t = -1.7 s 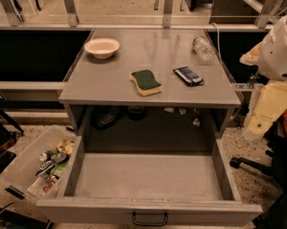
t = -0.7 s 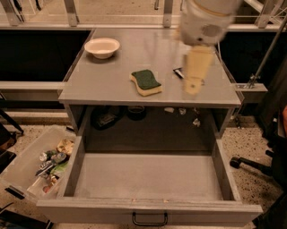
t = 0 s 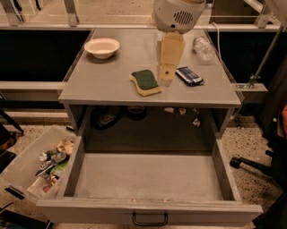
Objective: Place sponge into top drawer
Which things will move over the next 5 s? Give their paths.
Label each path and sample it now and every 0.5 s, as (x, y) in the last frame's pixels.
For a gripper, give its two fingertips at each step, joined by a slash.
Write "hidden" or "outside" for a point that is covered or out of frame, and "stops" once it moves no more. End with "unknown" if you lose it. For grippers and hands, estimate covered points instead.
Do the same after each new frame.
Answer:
green and yellow sponge: (146, 83) (146, 83) (146, 83) (146, 83) (146, 83) (146, 83) (146, 83) (144, 82) (141, 81) stops
yellow two-finger robot gripper: (165, 84)/(150, 22) (171, 79)/(161, 24) (172, 76)/(167, 30) (171, 76)/(170, 35) (167, 82)/(166, 44) (161, 90)/(160, 55) (155, 94)/(153, 60) (147, 97)/(139, 68) (141, 97)/(131, 72) (140, 95)/(131, 71) (139, 93)/(131, 71)

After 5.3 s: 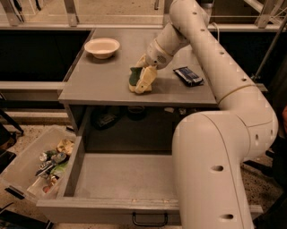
green and yellow sponge: (140, 80) (162, 65) (178, 44) (177, 38) (177, 40) (195, 58) (231, 86) (233, 83) (245, 89) (243, 115) (248, 131)
yellow two-finger robot gripper: (138, 92)/(131, 71) (159, 79)/(155, 54) (173, 63)/(172, 28) (171, 59)/(172, 18) (171, 62)/(170, 21) (194, 83)/(180, 33) (239, 121)/(206, 53) (237, 120)/(208, 49) (248, 127)/(220, 52) (242, 150)/(223, 83) (241, 164)/(233, 101)

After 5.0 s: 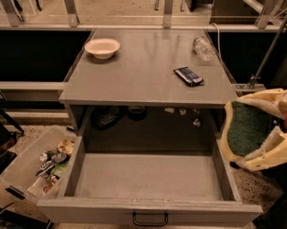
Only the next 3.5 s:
green and yellow sponge: (248, 131) (240, 128) (215, 127) (209, 133) (194, 148) (185, 157) stops
yellow two-finger robot gripper: (241, 164)/(233, 101) (230, 156)/(227, 102) (209, 146)/(211, 110) (203, 151)/(206, 117) (188, 162)/(193, 135) (179, 169)/(185, 146) stops

